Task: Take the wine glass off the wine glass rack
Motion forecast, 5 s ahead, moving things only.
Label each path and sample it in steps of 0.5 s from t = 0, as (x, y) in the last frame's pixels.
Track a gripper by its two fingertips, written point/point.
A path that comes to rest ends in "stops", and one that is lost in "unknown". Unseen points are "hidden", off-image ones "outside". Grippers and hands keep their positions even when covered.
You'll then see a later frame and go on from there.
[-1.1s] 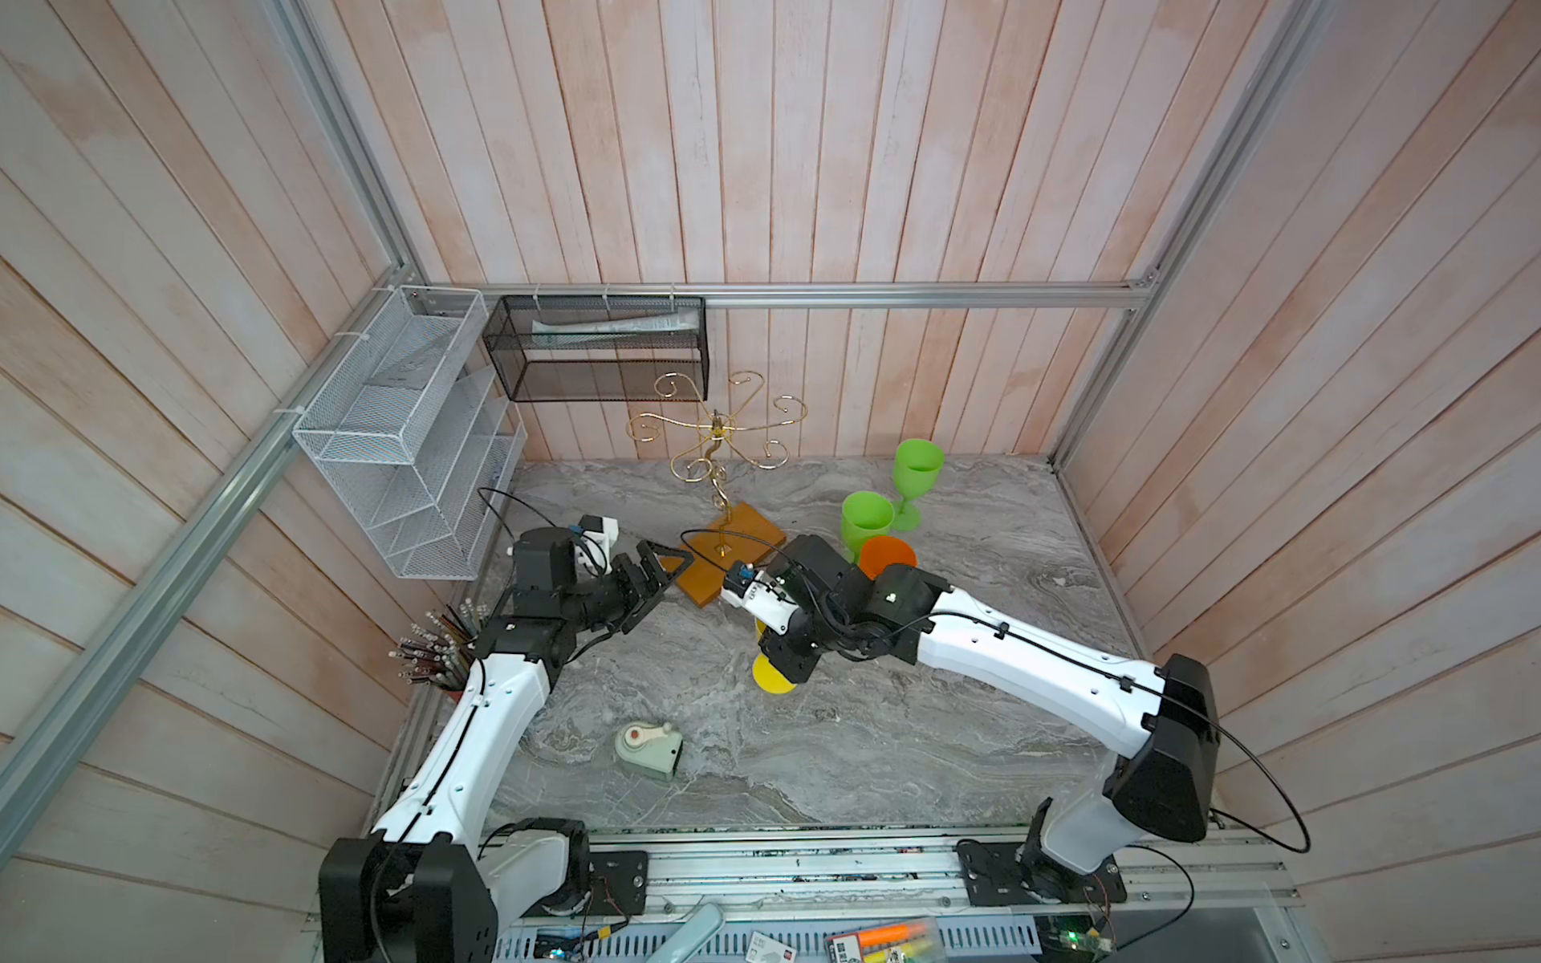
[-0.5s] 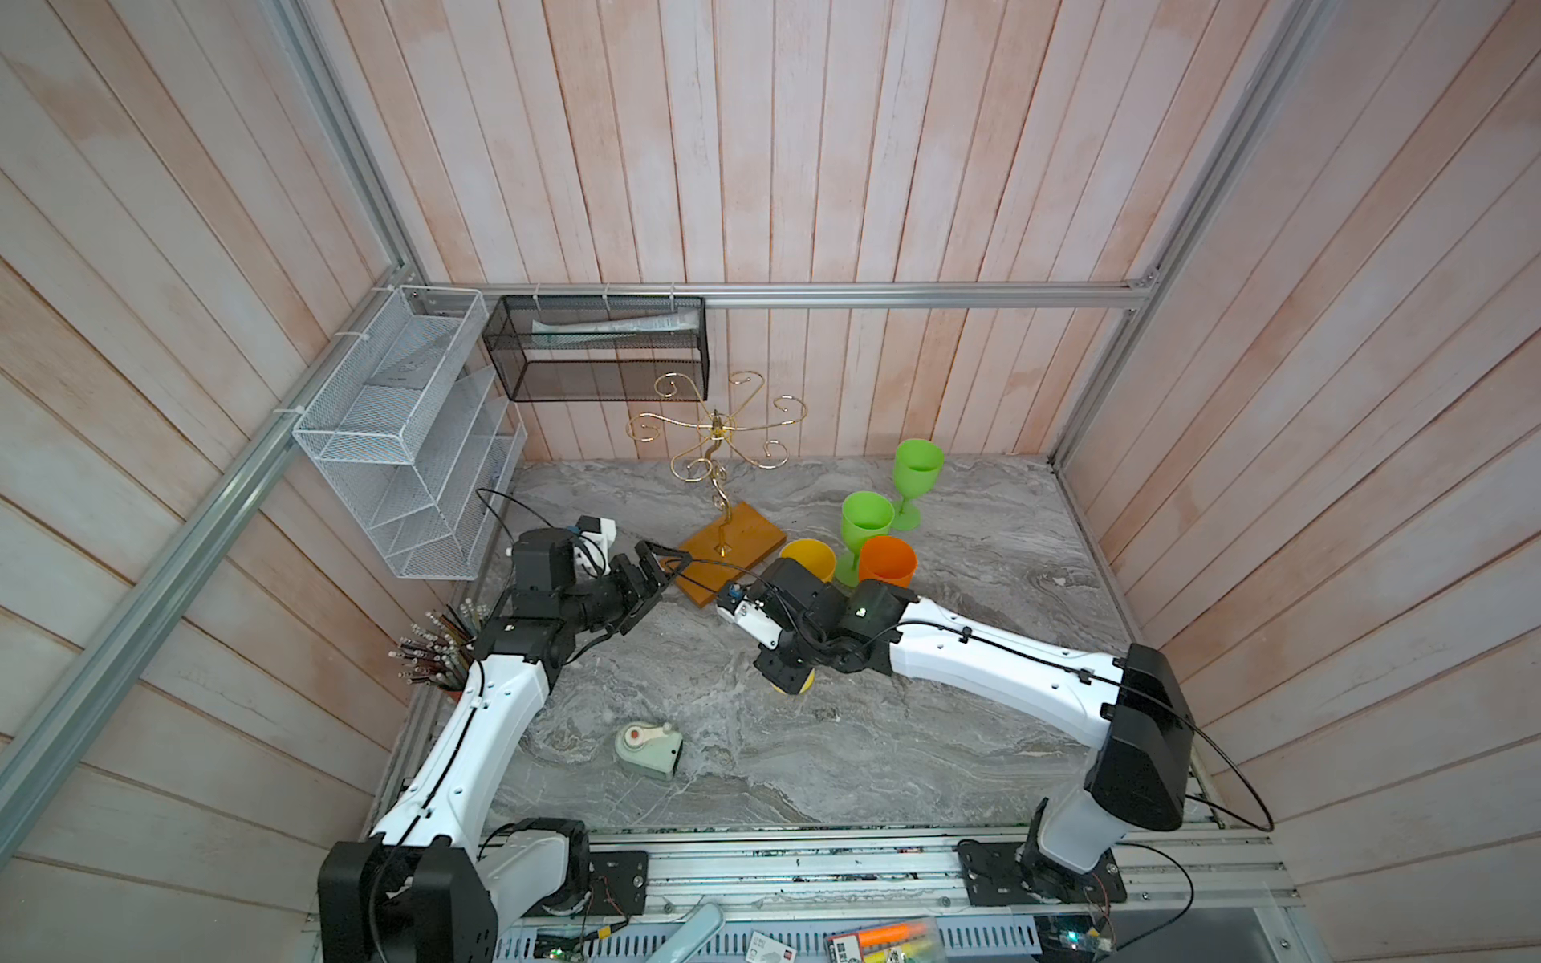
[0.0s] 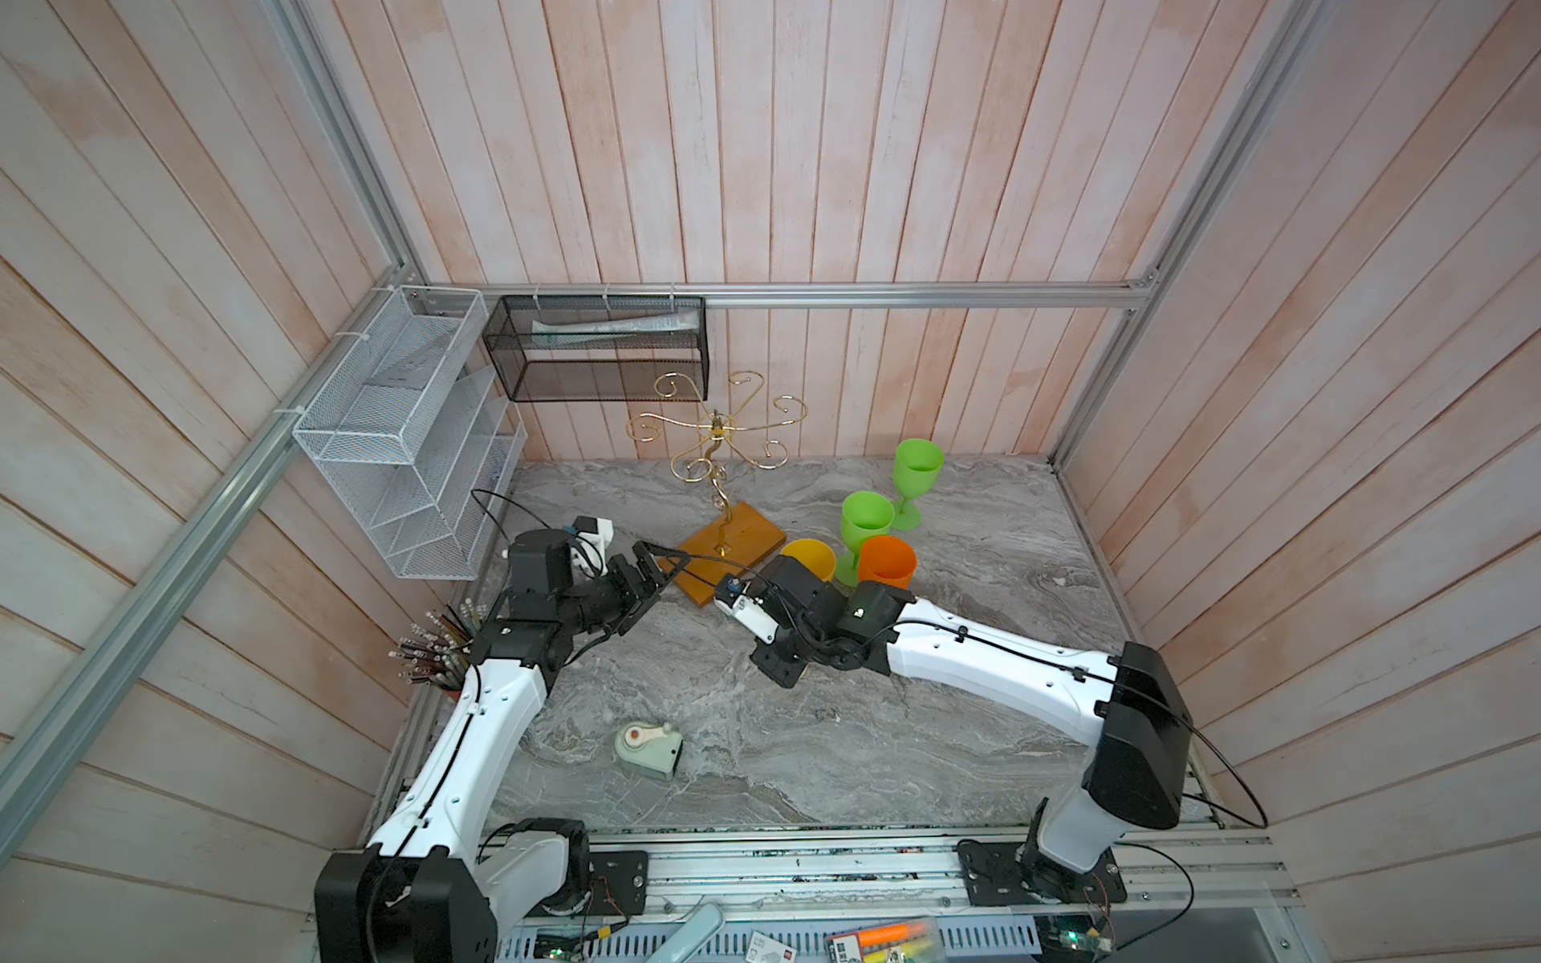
robot's left gripper: (658, 592)/(687, 558) (657, 591)/(686, 557) (652, 586)/(682, 554) (622, 581)/(664, 556) (585, 572)/(637, 550) (568, 577)/(624, 556) (573, 601)/(629, 584) (548, 584)/(605, 566) (546, 582)/(603, 569) (558, 585)/(615, 579) (560, 584)/(618, 578)
robot's right gripper: (761, 645)/(762, 644) (755, 649)/(768, 631) (752, 630)/(781, 593) (829, 553)/(885, 519) (977, 531)/(1043, 538) (1017, 571)/(1076, 595) (1008, 586)/(1065, 609) (1007, 584)/(1063, 604) (1033, 586)/(1090, 610) (1016, 584)/(1072, 602) (1006, 581)/(1061, 596)

